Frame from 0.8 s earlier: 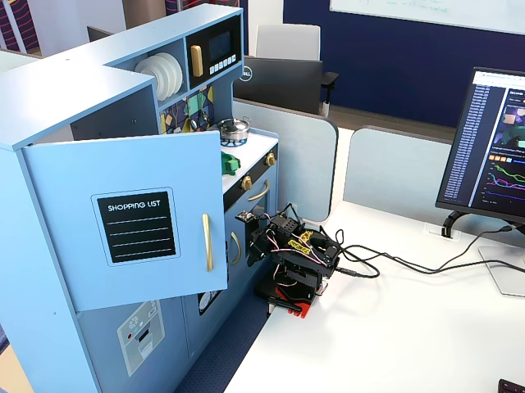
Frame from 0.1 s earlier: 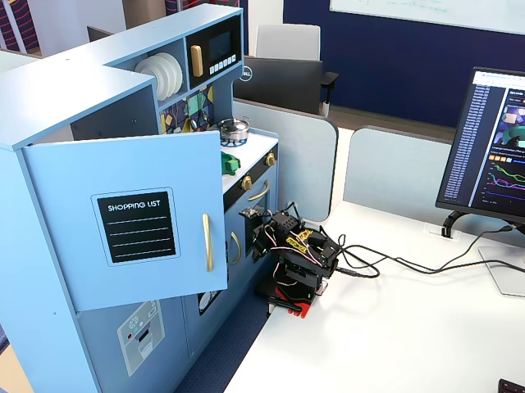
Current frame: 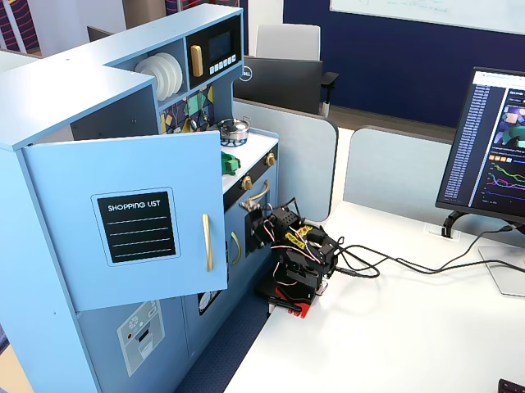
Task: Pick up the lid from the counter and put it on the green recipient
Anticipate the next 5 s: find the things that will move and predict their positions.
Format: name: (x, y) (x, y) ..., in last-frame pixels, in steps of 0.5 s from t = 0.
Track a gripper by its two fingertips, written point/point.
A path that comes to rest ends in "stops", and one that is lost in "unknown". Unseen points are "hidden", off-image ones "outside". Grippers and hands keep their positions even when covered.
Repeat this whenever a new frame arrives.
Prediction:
green lid: (227, 163) (227, 163) (227, 163) (227, 163) (227, 163) (224, 151) (221, 143) hidden hidden hidden hidden
black robot gripper: (254, 249)/(258, 246) (242, 196)/(247, 192) (236, 186)/(243, 182) (230, 177)/(239, 172) (225, 168)/(235, 162) (222, 155)/(230, 150) (218, 148)/(225, 143) (212, 150)/(218, 146) (206, 153)/(212, 148) (204, 157)/(210, 151) (204, 163)/(211, 156)

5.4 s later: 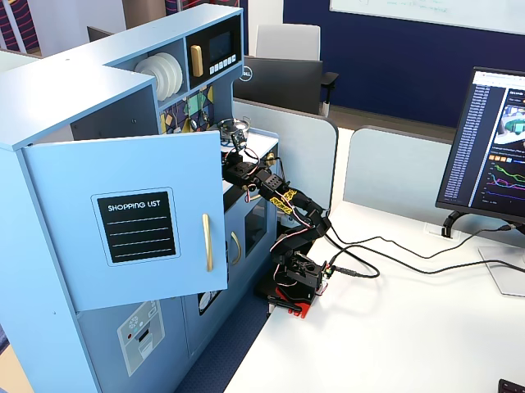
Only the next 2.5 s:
black robot gripper: (205, 170)/(213, 161) (212, 188)/(219, 181) (220, 206)/(225, 200) (233, 236)/(237, 232) (248, 266)/(251, 263) (249, 266)/(251, 264)

